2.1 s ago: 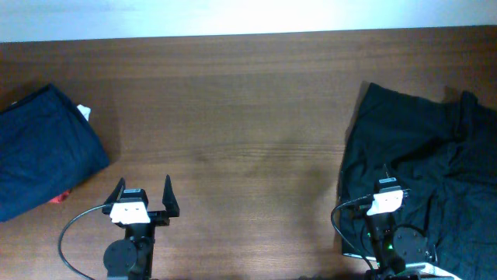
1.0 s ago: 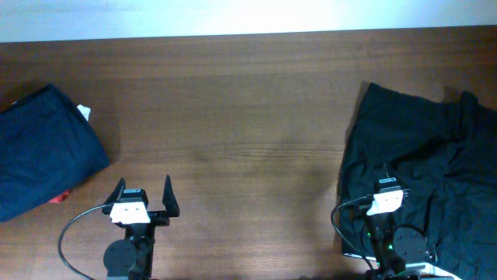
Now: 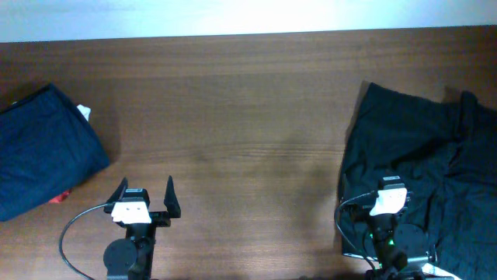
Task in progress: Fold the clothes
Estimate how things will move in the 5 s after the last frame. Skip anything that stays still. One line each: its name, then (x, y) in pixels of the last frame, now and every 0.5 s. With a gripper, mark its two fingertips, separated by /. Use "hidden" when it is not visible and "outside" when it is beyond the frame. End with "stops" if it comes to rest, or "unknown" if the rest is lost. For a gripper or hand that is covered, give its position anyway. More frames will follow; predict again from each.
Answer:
dark green shorts: (431, 179) (431, 179) (431, 179) (431, 179) (401, 166) (364, 150) (349, 143) (350, 143) (333, 141) (302, 138) (275, 135)
robot's left gripper: (127, 180)/(168, 179) (126, 168)/(168, 166) (138, 163)/(178, 163) (138, 163)/(178, 163) (138, 160)/(177, 160) (138, 152)/(178, 153) (170, 146)/(203, 150) (228, 166)/(250, 171) (233, 165)/(233, 165) (159, 143)/(189, 131) (206, 184)/(232, 178)
robot's right gripper: (345, 177)/(385, 173) (347, 175)/(388, 171) (341, 191)/(379, 199) (341, 204)/(361, 210) (337, 189)/(337, 189) (259, 149)/(287, 145) (373, 170)/(404, 193) (384, 178)/(414, 205) stops

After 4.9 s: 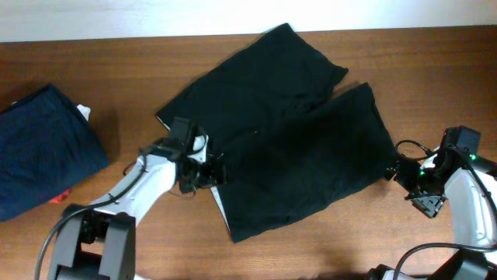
dark green shorts: (278, 135) (262, 133) (255, 132) (255, 132) (255, 133) (254, 134) (254, 135) (254, 138) (258, 141) (251, 149) (244, 152)
robot's left gripper: (204, 182)/(231, 176) (210, 170)/(210, 170) (168, 196)/(196, 177) (166, 233)/(185, 203) (174, 210)/(176, 206) (175, 216)/(175, 216) (174, 216)/(174, 216) (173, 221)/(173, 221) (161, 206)/(161, 206) (151, 180)/(151, 180) (156, 168)/(156, 168)
robot's right gripper: (384, 177)/(413, 203) (384, 177)/(413, 204) (376, 184)/(404, 210) (375, 184)/(403, 210) (375, 185)/(403, 211) (352, 192)/(377, 217) (340, 187)/(358, 204) (353, 201)/(353, 201) (387, 179)/(388, 179) (392, 91)/(395, 92) (348, 161)/(368, 171)

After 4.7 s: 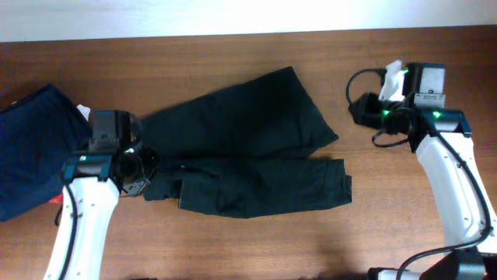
dark green shorts: (244, 152) (244, 152) (244, 152) (244, 152) (244, 152) (247, 132) (244, 128) (242, 127) (241, 127) (239, 131) (238, 134)
robot's left gripper: (154, 167)/(154, 167) (156, 168)/(156, 168) (156, 168)/(156, 168) (156, 168)/(156, 168) (156, 169)/(156, 169) (136, 161)/(136, 161) (133, 139)/(133, 139) (111, 116)/(127, 91) (153, 146)/(168, 135) (159, 175)/(170, 167) (157, 177)/(178, 166)
robot's right gripper: (351, 109)/(358, 111) (340, 190)/(360, 199) (322, 195)/(337, 201) (321, 200)/(331, 204) (322, 204)/(322, 204) (343, 92)/(343, 92) (318, 76)/(318, 76) (308, 73)/(326, 75) (314, 127)/(331, 128) (340, 154)/(355, 155) (328, 137)/(348, 141)

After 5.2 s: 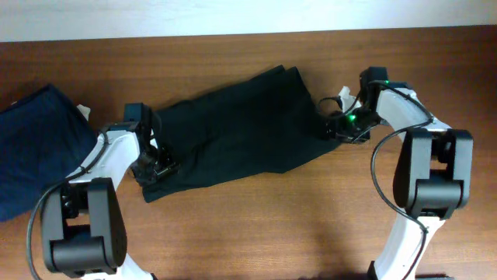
dark green shorts: (238, 134) (277, 140) (286, 142) (285, 147) (280, 155) (273, 162) (266, 166) (268, 161) (285, 146) (293, 147) (297, 147)
robot's left gripper: (155, 179)/(177, 167) (145, 161)/(176, 145) (157, 110)/(183, 98) (180, 116)/(198, 109) (194, 124)/(194, 124) (171, 179)/(171, 179) (166, 195)/(171, 191) (168, 177)/(171, 174) (177, 128)/(180, 126) (168, 147)/(197, 131) (201, 167)/(209, 163)
robot's right gripper: (321, 138)/(336, 140) (373, 159)/(374, 159) (373, 145)/(406, 157) (379, 133)/(413, 147) (379, 132)/(413, 145) (374, 129)/(409, 142) (340, 120)/(370, 124) (353, 138)/(353, 138) (377, 153)/(378, 153) (381, 130)/(411, 150) (366, 129)/(400, 144)

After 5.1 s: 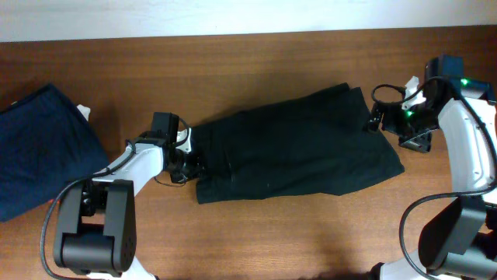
dark green shorts: (298, 147) (269, 149) (258, 142) (252, 138) (273, 139) (284, 141) (288, 143) (290, 146) (290, 147) (289, 151) (289, 161)
robot's left gripper: (208, 169)/(208, 169) (178, 141)/(178, 141) (181, 119)/(181, 119) (184, 117)/(184, 117) (239, 105)/(239, 105) (286, 117)/(299, 119) (240, 70)/(255, 69) (254, 84)/(268, 85) (261, 82)/(271, 86) (247, 135)/(247, 135) (239, 136)/(244, 136)
robot's right gripper: (363, 129)/(397, 143) (306, 149)/(308, 149) (215, 184)/(219, 182) (300, 149)/(312, 148) (319, 163)/(330, 162) (317, 168)/(334, 168) (367, 114)/(389, 119) (325, 157)/(345, 161) (324, 176)/(346, 186) (335, 159)/(346, 163) (352, 136)/(376, 145)

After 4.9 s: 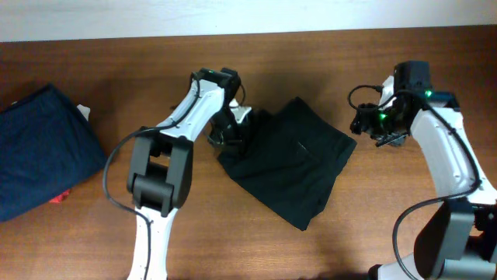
dark green shorts: (289, 161) (288, 161) (287, 161) (285, 155) (274, 150) (270, 151) (269, 150) (269, 149) (261, 146) (167, 107) (61, 98)
robot's left gripper: (242, 154)/(244, 154) (258, 100)/(272, 108) (278, 99)/(292, 109) (293, 104)/(293, 104) (272, 101)/(272, 102) (258, 113)/(258, 113) (229, 79)/(258, 89) (226, 107)/(251, 115) (244, 123)/(245, 123) (163, 84)/(163, 84) (8, 89)/(9, 89)
robot's right gripper: (352, 129)/(375, 137) (340, 159)/(359, 171) (337, 160)/(355, 172) (338, 155)/(356, 166) (337, 158)/(355, 168) (337, 158)/(355, 168) (337, 158)/(355, 168) (339, 161)/(358, 172) (339, 162)/(359, 172) stops

